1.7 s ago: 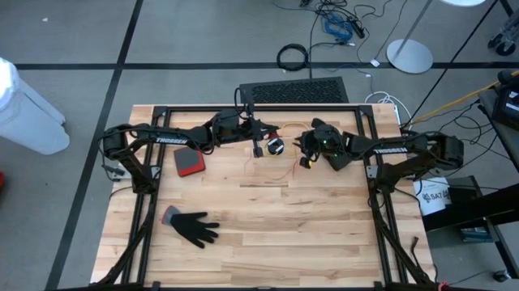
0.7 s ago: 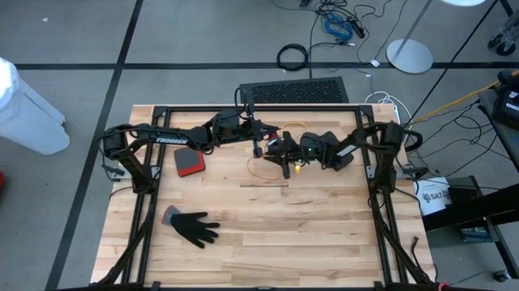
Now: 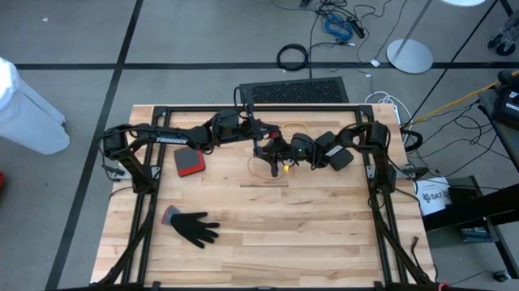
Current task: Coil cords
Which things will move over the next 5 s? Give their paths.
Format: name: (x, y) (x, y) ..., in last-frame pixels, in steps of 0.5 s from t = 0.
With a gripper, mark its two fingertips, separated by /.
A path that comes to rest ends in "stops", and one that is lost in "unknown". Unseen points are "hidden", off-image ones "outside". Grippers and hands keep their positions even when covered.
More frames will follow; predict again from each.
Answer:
thin red cord with red plug: (271, 157) (272, 156) (275, 155) (276, 152) (275, 150) (274, 145) (274, 141) stops
robot's left gripper: (278, 128)/(278, 128) (278, 128)/(278, 128) (275, 135)/(275, 135) (268, 131)/(268, 131) (264, 124)/(264, 124) (272, 116)/(272, 116) (274, 110)/(274, 110) (275, 108)/(275, 108) (272, 105)/(272, 105) (264, 109)/(264, 109) (253, 124)/(253, 124)
robot's right gripper: (254, 153)/(254, 150) (254, 149)/(254, 149) (265, 137)/(265, 137) (274, 135)/(274, 135) (269, 134)/(269, 134) (261, 135)/(261, 135) (263, 129)/(263, 129) (264, 127)/(264, 127) (266, 122)/(266, 122) stops

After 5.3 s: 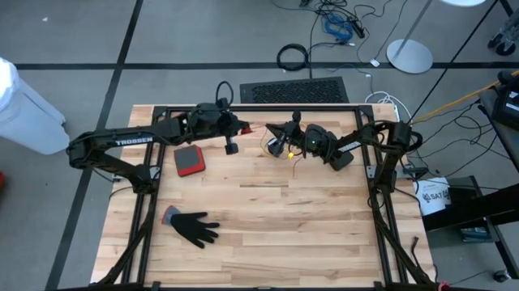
thin red cord with red plug: (269, 142) (273, 141) (276, 139) (277, 136) (277, 136) (278, 135) (277, 135) (277, 137) (276, 140) stops
robot's left gripper: (248, 124)/(248, 124) (256, 119)/(256, 119) (267, 111)/(267, 111) (268, 102)/(268, 102) (271, 102)/(271, 102) (272, 101)/(272, 101) (266, 102)/(266, 102) (271, 117)/(271, 117) (271, 124)/(271, 124) (263, 130)/(263, 130) (256, 129)/(256, 129)
robot's right gripper: (267, 124)/(267, 124) (265, 126)/(265, 126) (262, 127)/(262, 127) (263, 122)/(263, 122) (264, 121)/(264, 121) (263, 125)/(264, 125) (266, 132)/(267, 132) (268, 141)/(269, 140) (269, 144)/(269, 144) (272, 138)/(272, 138) (274, 138)/(274, 138)

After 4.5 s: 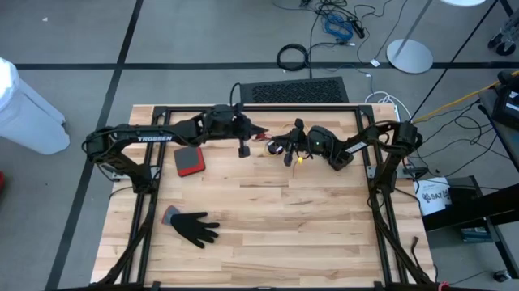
robot's left gripper: (263, 130)/(263, 130) (256, 129)/(256, 129) (255, 125)/(255, 125) (266, 120)/(266, 120) (268, 111)/(268, 111) (270, 112)/(270, 112) (269, 120)/(269, 120) (265, 130)/(265, 130) (257, 134)/(257, 134) (254, 125)/(254, 125) (263, 117)/(263, 117)
robot's right gripper: (272, 138)/(272, 138) (274, 138)/(274, 138) (270, 135)/(270, 135) (260, 133)/(260, 133) (261, 130)/(261, 130) (263, 129)/(263, 129) (267, 133)/(267, 133) (269, 138)/(269, 138) (269, 142)/(269, 142) (270, 138)/(270, 138) (262, 134)/(262, 134)

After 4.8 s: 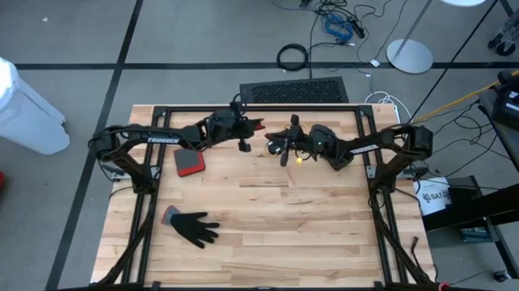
robot's left gripper: (259, 120)/(259, 120) (264, 107)/(264, 107) (264, 104)/(264, 104) (262, 106)/(262, 106) (258, 115)/(258, 115) (257, 122)/(257, 122) (258, 126)/(258, 126) stops
robot's right gripper: (266, 135)/(266, 135) (262, 131)/(262, 131) (261, 130)/(261, 130) (265, 137)/(265, 137) (275, 133)/(275, 133) (283, 133)/(283, 133) (284, 132)/(285, 131) (285, 134)/(287, 133) (278, 136)/(280, 132) (275, 131)/(277, 127) (273, 125)/(275, 121)

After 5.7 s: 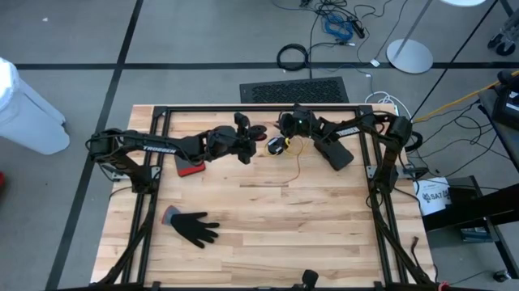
robot's left gripper: (262, 131)/(262, 131) (264, 133)/(264, 133) (261, 130)/(261, 130) (251, 117)/(251, 117) (259, 117)/(259, 117) (264, 112)/(264, 112) (266, 113)/(266, 113) (260, 110)/(260, 110) (259, 115)/(259, 115) stops
robot's right gripper: (275, 125)/(276, 122) (276, 126)/(276, 126) (279, 123)/(279, 123) (276, 128)/(276, 128) (265, 137)/(265, 137) (257, 135)/(257, 135) (260, 128)/(260, 128) (268, 119)/(268, 119) (275, 116)/(275, 116) (277, 118)/(277, 118) (280, 119)/(280, 118)

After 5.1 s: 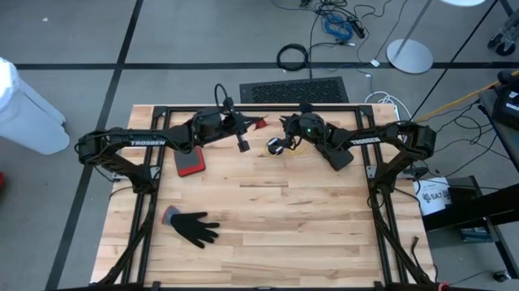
thin red cord with red plug: (280, 143) (282, 146) (276, 154) (272, 158) (272, 158) (272, 158) (274, 156) (274, 153) (273, 149) (274, 145) (274, 140)
robot's left gripper: (259, 118)/(259, 118) (257, 121)/(257, 121) (257, 121)/(257, 121) (257, 120)/(257, 120) (258, 120)/(258, 120) (258, 121)/(258, 121) (258, 126)/(258, 126) (249, 128)/(249, 128) (252, 124)/(252, 124) (263, 123)/(263, 123) (267, 119)/(267, 119)
robot's right gripper: (280, 118)/(281, 117) (275, 124)/(275, 123) (268, 139)/(269, 134) (262, 149)/(263, 145) (256, 155)/(256, 151) (255, 150)/(255, 150) (259, 138)/(259, 138) (264, 132)/(264, 132) (259, 136)/(259, 136) (258, 134)/(258, 134) (259, 130)/(259, 130)

